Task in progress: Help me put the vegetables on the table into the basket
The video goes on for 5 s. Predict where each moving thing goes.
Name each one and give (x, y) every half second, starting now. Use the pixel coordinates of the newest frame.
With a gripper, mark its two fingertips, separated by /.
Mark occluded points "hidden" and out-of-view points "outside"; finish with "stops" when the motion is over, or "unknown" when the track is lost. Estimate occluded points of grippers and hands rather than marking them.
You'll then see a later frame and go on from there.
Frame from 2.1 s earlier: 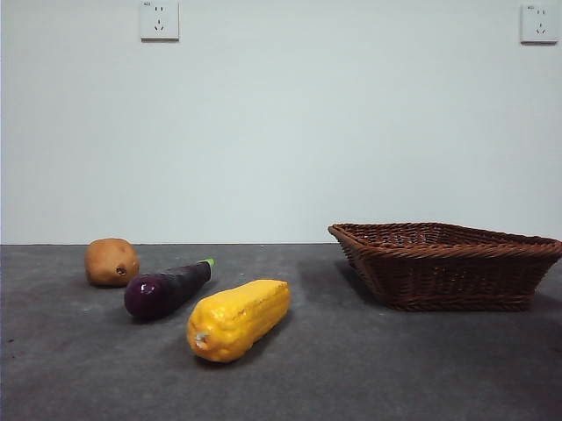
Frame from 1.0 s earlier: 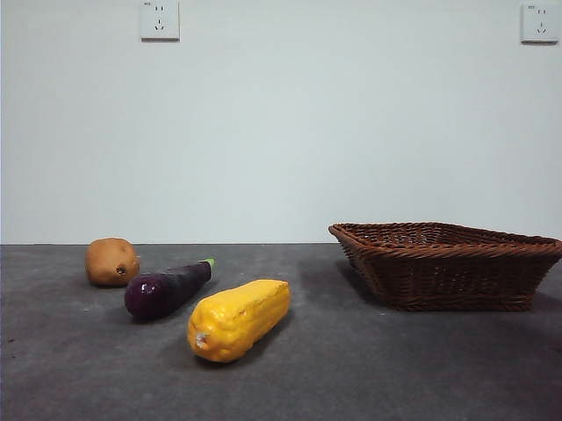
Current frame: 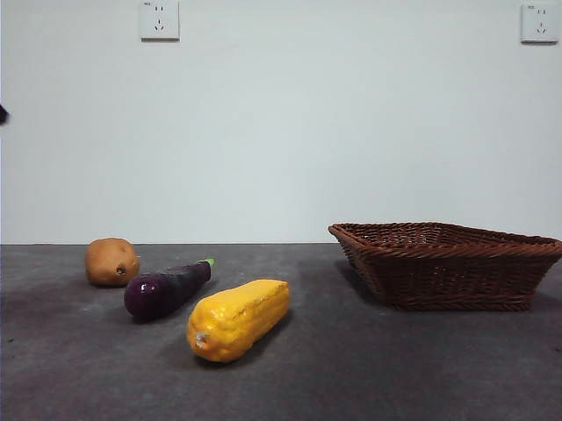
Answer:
yellow papaya: (238, 320) (238, 320) (238, 320) (238, 320) (238, 320) (238, 320) (238, 320) (246, 233) (261, 94) (297, 160) (332, 191)
brown wicker basket: (446, 266) (446, 266) (446, 266) (446, 266) (445, 263) (475, 132) (505, 105) (490, 120) (465, 142) (400, 174) (428, 177)
left gripper: (0, 123)/(8, 117) (36, 174)/(61, 171) (84, 193)/(105, 188) (95, 204)/(113, 199) (98, 195)/(118, 190) (171, 212)/(244, 158) (198, 320)/(296, 331) (214, 231)/(285, 235) (223, 99)/(287, 85) (264, 165)/(321, 151) (203, 174)/(283, 142)
right gripper: outside outside (480, 178)/(546, 197) (454, 242)/(531, 250) (485, 247)/(492, 248) (529, 107)/(537, 108) outside outside (523, 114)/(532, 115) (431, 140)/(442, 141) (466, 146)/(476, 147)

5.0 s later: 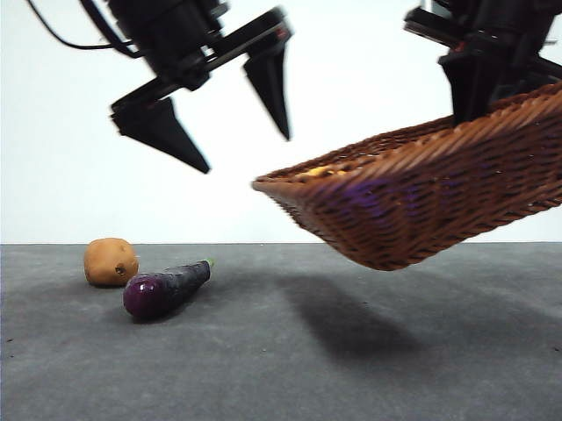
yellow papaya: (331, 191) (362, 197) (370, 200) (370, 199) (367, 196) (365, 194) hidden hidden (366, 194) stops
brown potato: (112, 262) (112, 262) (112, 262) (111, 262) (122, 242) (209, 129) (324, 116) (407, 132) (419, 164) stops
brown wicker basket: (428, 176) (448, 183) (456, 186) (457, 187) (456, 185) (451, 184) (443, 170) (435, 151) (446, 182) stops
left gripper: (207, 172)/(288, 139) (92, 223)/(168, 208) (67, 262)/(141, 253) (74, 270)/(141, 262) (99, 250)/(148, 243) (181, 136)/(238, 126) (288, 110)/(370, 80) (353, 108)/(454, 46) (164, 145)/(235, 149) (146, 216)/(218, 217) (152, 279)/(213, 287)
right gripper: (465, 146)/(475, 146) (493, 156)/(502, 157) (502, 161)/(511, 162) (504, 161)/(513, 162) (503, 159)/(511, 160) (499, 157)/(508, 158) (493, 150)/(502, 151) (486, 141)/(495, 142) (498, 154)/(507, 155) stops

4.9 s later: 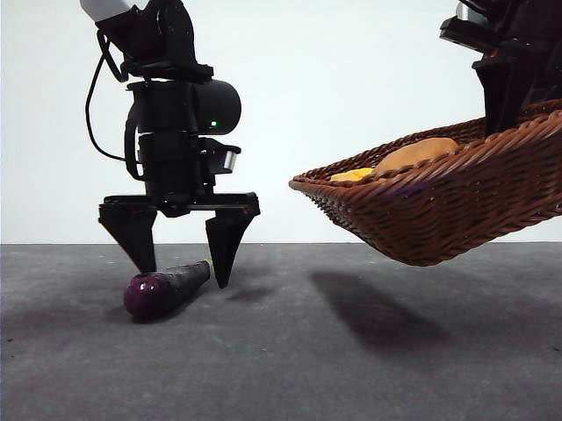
yellow papaya: (364, 193) (364, 193) hidden hidden hidden (385, 221) (380, 246) (383, 253) stops
brown potato: (416, 165) (418, 165) (416, 156) hidden (432, 153) (427, 215) (419, 239) (423, 245) (427, 251) stops
purple eggplant: (168, 289) (146, 284) (252, 110) (338, 77) hidden hidden hidden hidden hidden hidden hidden
brown wicker basket: (444, 182) (444, 182) (438, 171) (422, 122) (436, 174) (452, 230) (445, 254) (447, 259) (449, 265) stops
left gripper: (152, 280)/(222, 288) (154, 272)/(179, 279) (239, 99)/(289, 98) (308, 84)/(352, 60) (305, 77)/(373, 1) outside outside outside outside outside outside
right gripper: (494, 156)/(503, 157) (495, 156)/(504, 157) (491, 150)/(500, 151) (479, 119)/(488, 120) (493, 145)/(501, 146) (492, 209)/(499, 211) (476, 233)/(483, 234) (476, 225)/(498, 232) (474, 183)/(548, 210) outside outside

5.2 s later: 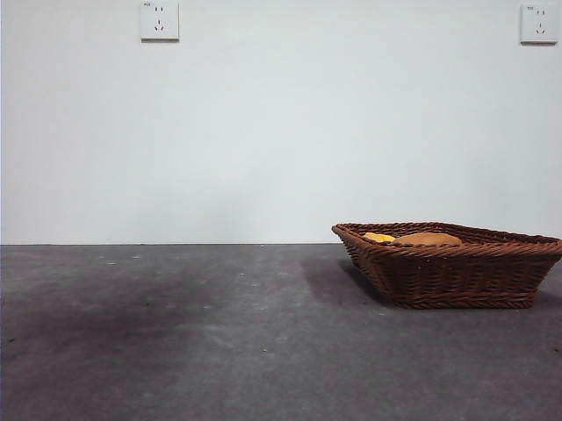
right gripper: outside outside outside outside (538, 46)/(560, 34) (533, 35)/(560, 19) (537, 37)/(560, 22) outside outside outside outside

